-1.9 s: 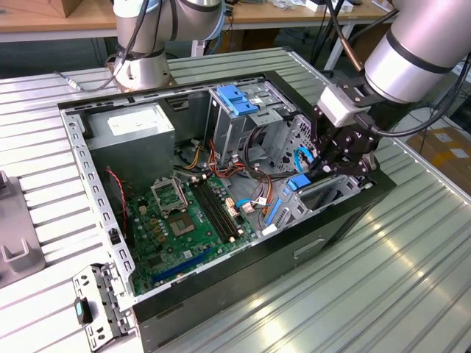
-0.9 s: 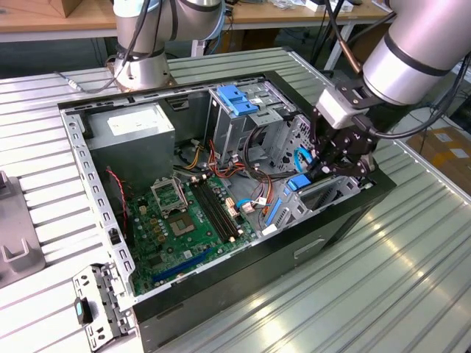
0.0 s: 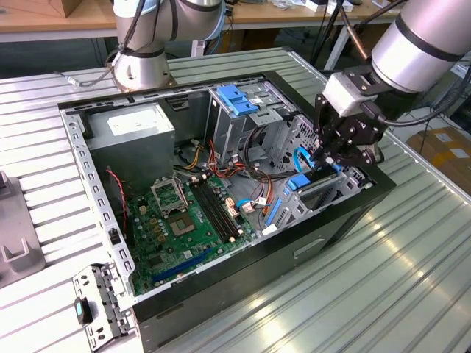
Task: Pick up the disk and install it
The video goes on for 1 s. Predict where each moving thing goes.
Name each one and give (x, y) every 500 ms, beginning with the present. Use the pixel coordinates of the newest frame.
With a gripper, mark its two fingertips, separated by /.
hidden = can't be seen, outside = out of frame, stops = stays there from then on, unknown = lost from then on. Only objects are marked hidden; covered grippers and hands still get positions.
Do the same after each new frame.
gripper: (317, 158)/(322, 166) (339, 151)/(339, 152) (341, 150)/(341, 150)

